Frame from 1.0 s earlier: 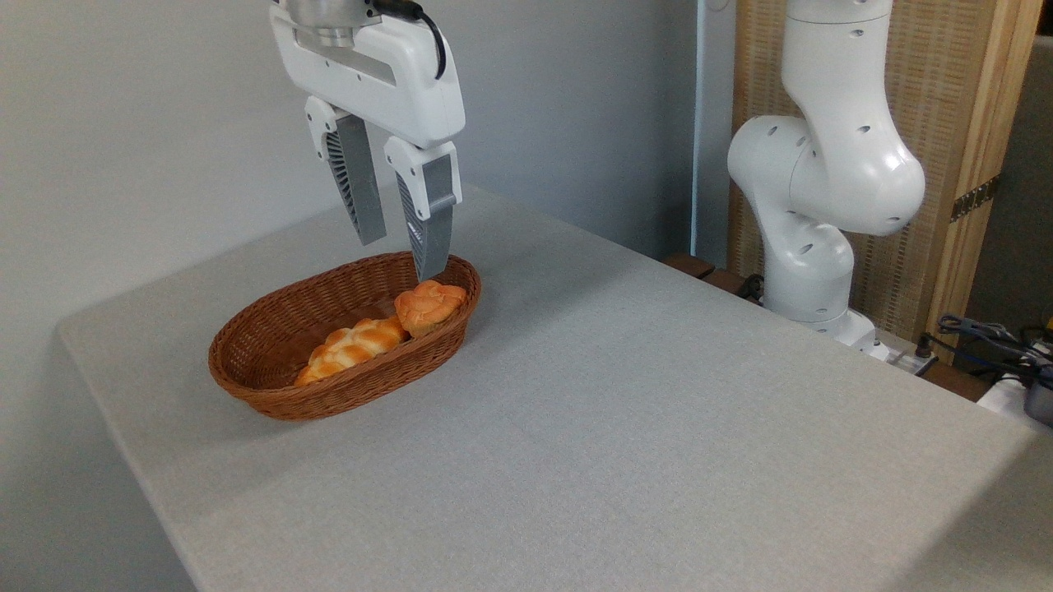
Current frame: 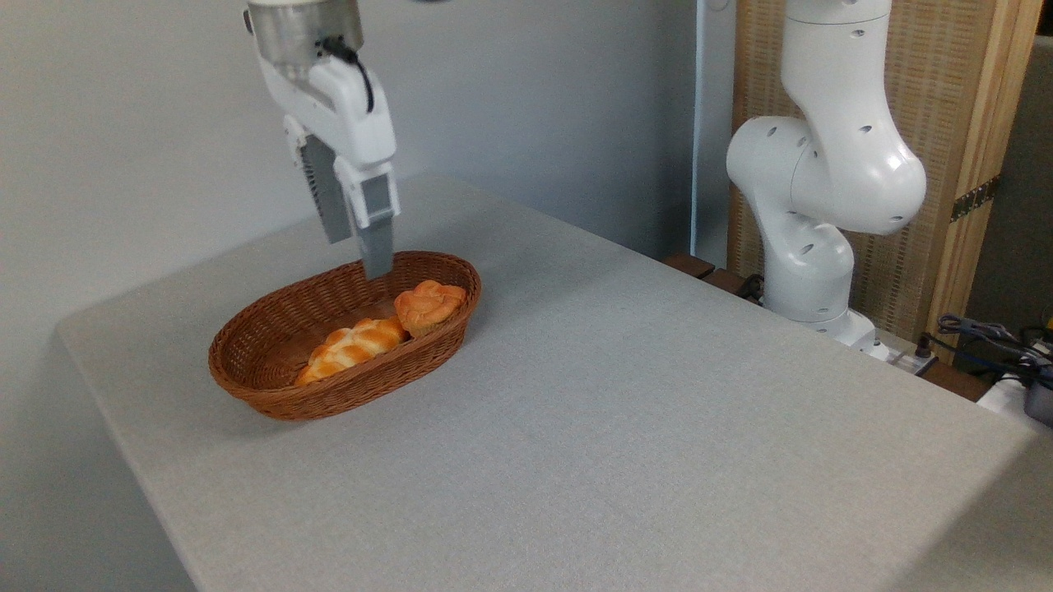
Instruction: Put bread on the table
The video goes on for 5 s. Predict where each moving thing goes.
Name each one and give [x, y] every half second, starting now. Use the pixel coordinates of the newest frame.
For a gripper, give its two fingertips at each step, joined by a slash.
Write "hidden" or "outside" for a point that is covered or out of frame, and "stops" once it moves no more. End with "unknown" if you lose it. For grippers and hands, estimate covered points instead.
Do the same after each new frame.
long braided golden bread: [350, 352] [349, 354] [347, 357] [348, 357] [338, 347] [319, 331] [341, 385] [363, 440] [378, 469] stops
robot gripper: [337, 240]/[378, 276] [340, 294]/[376, 329] [362, 335]/[395, 363] [361, 339]/[385, 361] [347, 327]/[368, 345] [324, 306]/[345, 321] [341, 348]/[363, 369] [357, 389]/[381, 417] [349, 393]/[378, 436] [367, 291]/[423, 331] [382, 286]/[446, 324]

